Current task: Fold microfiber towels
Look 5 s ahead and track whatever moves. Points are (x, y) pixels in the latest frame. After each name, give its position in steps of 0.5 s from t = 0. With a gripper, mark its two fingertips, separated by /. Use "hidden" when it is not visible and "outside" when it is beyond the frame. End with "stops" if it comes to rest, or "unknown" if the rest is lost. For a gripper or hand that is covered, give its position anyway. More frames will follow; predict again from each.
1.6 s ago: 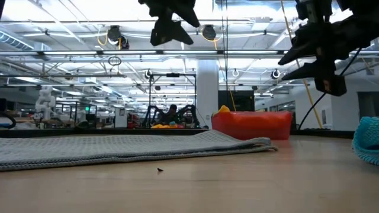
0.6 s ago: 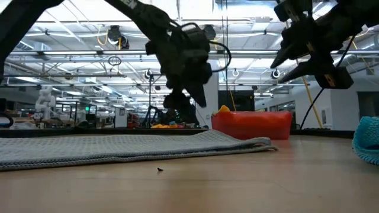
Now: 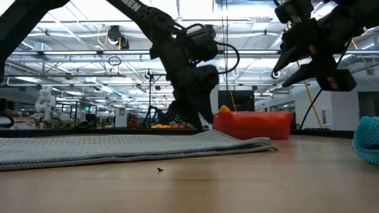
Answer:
gray waffle towel: (127, 148) (127, 148) (127, 148) (136, 144) (143, 141) (145, 139) (144, 139) (161, 112) (165, 80) (182, 81) (208, 114)
robot's left gripper: (201, 129)/(210, 122) (199, 140)/(207, 133) (204, 147)/(205, 147) (208, 125)/(208, 125) (208, 111)/(208, 111) (209, 109)/(210, 109) (210, 108)/(210, 108) (204, 54)/(204, 53) outside outside (162, 15)/(162, 14)
robot's right gripper: (275, 73)/(283, 85) (272, 68)/(280, 81) (273, 69)/(281, 82) (265, 92)/(278, 107) (249, 120)/(275, 146) (242, 127)/(261, 149) (256, 152)/(257, 152) (246, 86)/(247, 86) outside outside (196, 21)/(196, 21)

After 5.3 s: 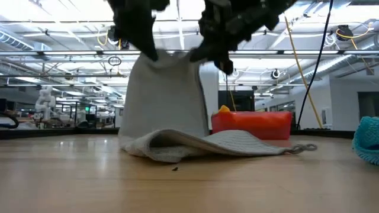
gray waffle towel: (178, 121) (182, 123) (186, 124) (189, 126) (192, 126) (187, 132) (188, 144) stops
robot's left gripper: (155, 60)/(156, 60) (156, 91)/(157, 91) (160, 85)/(160, 84) (161, 106)/(161, 105) (167, 105)/(168, 102) (161, 111)/(162, 105) (145, 110)/(147, 82) (133, 117)/(146, 109) (125, 126)/(144, 115) (134, 128)/(149, 118) (140, 128)/(154, 120)
robot's right gripper: (191, 61)/(191, 61) (205, 90)/(205, 90) (210, 89)/(210, 89) (227, 103)/(227, 103) (236, 105)/(236, 106) (263, 100)/(253, 113) (264, 99)/(253, 115) (258, 84)/(253, 97) (285, 69)/(275, 81) (285, 63)/(276, 76) (255, 56)/(251, 75)

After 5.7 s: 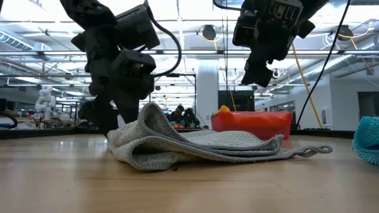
gray waffle towel: (188, 144) (189, 143) (190, 143) (192, 141) (192, 139) (188, 129) (185, 118) (182, 118) (185, 118) (189, 120) (192, 133)
robot's left gripper: (116, 146)/(132, 132) (115, 144)/(118, 136) (121, 137)/(121, 136) (139, 120)/(139, 120) (139, 119)/(139, 119) (149, 98)/(149, 98) (145, 75)/(145, 75) (149, 86)/(149, 86) (144, 87)/(144, 87) (151, 96)/(151, 95) (159, 90)/(161, 78)
robot's right gripper: (248, 63)/(244, 82) (219, 87)/(220, 102) (183, 90)/(183, 106) (201, 118)/(196, 130) (214, 134)/(209, 140) (214, 112)/(214, 113) (222, 102)/(221, 102) (219, 102)/(219, 102) (226, 102)/(226, 102) (237, 111)/(236, 113) (259, 107)/(248, 116)

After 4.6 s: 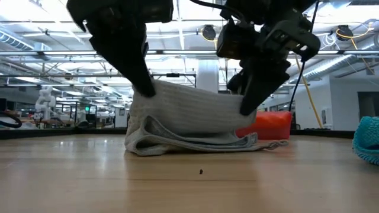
gray waffle towel: (189, 120) (192, 133) (193, 133) (194, 135) (194, 135) (195, 135) (197, 135) (205, 134) (218, 127) (234, 85) (239, 81)
robot's left gripper: (152, 95)/(151, 95) (157, 91)/(161, 78) (139, 134)/(147, 128) (154, 109)/(162, 99) (138, 138)/(150, 119) (142, 148)/(142, 139) (145, 138)/(145, 137) (153, 133)/(153, 132) (170, 109)/(170, 108) (207, 59)/(207, 59) (209, 61)/(209, 61)
robot's right gripper: (243, 114)/(240, 116) (261, 99)/(249, 112) (237, 115)/(231, 123) (242, 86)/(237, 96) (249, 81)/(245, 91) (238, 87)/(238, 96) (213, 93)/(215, 112) (220, 118)/(215, 141) (226, 102)/(225, 105) (244, 65)/(244, 67) (242, 73)/(242, 74)

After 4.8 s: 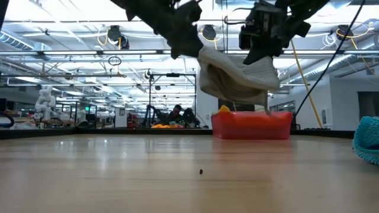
gray waffle towel: (238, 77) (240, 88) (243, 98) (247, 108) (248, 110) (248, 110) (248, 111) (249, 112) stops
robot's left gripper: (209, 58)/(210, 57) (214, 74)/(214, 73) (222, 94)/(223, 93) (218, 104)/(220, 103) (217, 106)/(222, 103) (204, 94)/(209, 91) (190, 69)/(195, 66) (173, 50)/(178, 46) (167, 48)/(174, 44) stops
robot's right gripper: (245, 66)/(245, 68) (246, 75)/(246, 76) (252, 89)/(253, 90) (253, 105)/(254, 107) (255, 109)/(259, 114) (257, 106)/(264, 111) (245, 85)/(251, 92) (228, 100)/(228, 100) (228, 124)/(228, 124) (224, 100)/(224, 100) (226, 115)/(226, 115)

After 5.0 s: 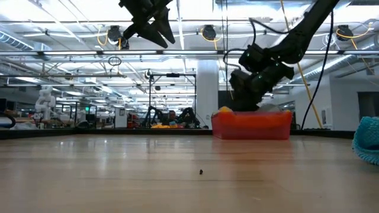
robot's left gripper: (168, 47)/(174, 43) (168, 47)/(174, 43) (167, 47)/(173, 43) (173, 40)/(179, 35) (174, 26)/(180, 17) (163, 17)/(169, 7) (162, 16)/(169, 5) (159, 10)/outside (158, 12)/(165, 0) (157, 14)/(164, 4) (158, 15)/(165, 4)
robot's right gripper: (226, 115)/(226, 115) (240, 108)/(240, 108) (242, 105)/(242, 105) (271, 30)/(271, 30) outside outside outside outside/(371, 148) (377, 150)/(364, 153) (358, 129)/(339, 135) (371, 149)/(346, 152)

